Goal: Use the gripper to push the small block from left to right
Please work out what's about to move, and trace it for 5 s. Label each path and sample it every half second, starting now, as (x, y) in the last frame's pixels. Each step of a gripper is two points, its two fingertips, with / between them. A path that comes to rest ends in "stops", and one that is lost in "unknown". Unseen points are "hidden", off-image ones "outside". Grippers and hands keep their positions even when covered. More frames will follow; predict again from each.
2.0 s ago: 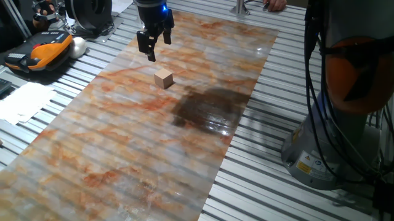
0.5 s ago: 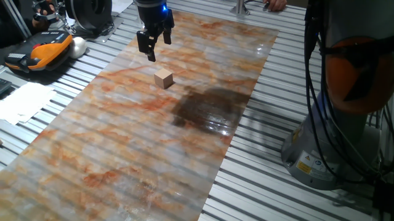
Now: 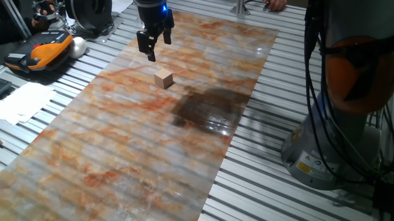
gripper: (153, 59)/(168, 43) (153, 59)/(168, 43) (155, 59)/(167, 46) (159, 57)/(164, 52) (162, 55)/(162, 55) stops

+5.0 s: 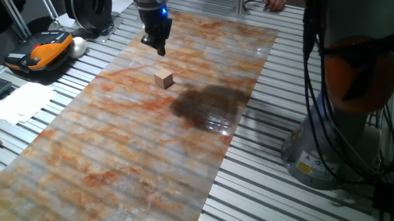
gripper: (162, 53)/(162, 53) (161, 46)/(161, 46) (165, 45)/(165, 45) (165, 45)/(165, 45) (165, 45)/(165, 45) (166, 46)/(166, 46) (168, 51)/(168, 51) (167, 54)/(167, 54) stops

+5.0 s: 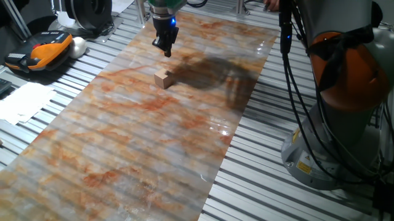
small wooden block: (164, 79) (164, 79) (164, 79) (164, 79) (164, 79) (164, 79) (164, 79) (162, 80) (161, 81) (160, 83) (157, 85)
gripper: (168, 55)/(168, 55) (168, 55)/(168, 55) (166, 56)/(166, 56) (167, 62)/(167, 62) (166, 66)/(166, 66) (168, 70)/(168, 70) (168, 72)/(168, 72) (166, 73)/(166, 73) (165, 75)/(165, 75) (164, 77)/(164, 77) (161, 78)/(161, 78)

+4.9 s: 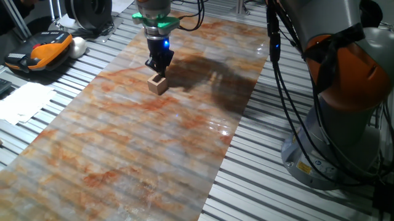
small wooden block: (158, 85) (155, 87) (153, 89) (150, 91) (148, 92) (146, 94) (143, 96) (139, 100) (134, 104) (131, 107) (127, 110)
gripper: (162, 77)/(162, 77) (159, 79)/(159, 79) (157, 81)/(157, 81) (156, 84)/(156, 84) (153, 85)/(153, 85) (151, 86)/(151, 86) (148, 89)/(148, 89) (144, 92)/(144, 92) (140, 96)/(140, 96) (138, 99)/(138, 99) (135, 102)/(135, 102)

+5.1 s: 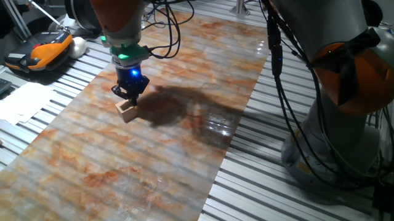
small wooden block: (126, 111) (126, 111) (126, 111) (126, 111) (126, 111) (124, 112) (118, 117) (109, 123) (105, 129) (102, 132) (100, 131)
gripper: (134, 103)/(134, 103) (133, 103)/(133, 103) (133, 103)/(133, 103) (134, 103)/(134, 103) (134, 103)/(134, 103) (133, 103)/(133, 103) (124, 107)/(124, 107) (116, 114)/(116, 114) (111, 121)/(111, 121) (112, 122)/(112, 122) (123, 106)/(123, 106)

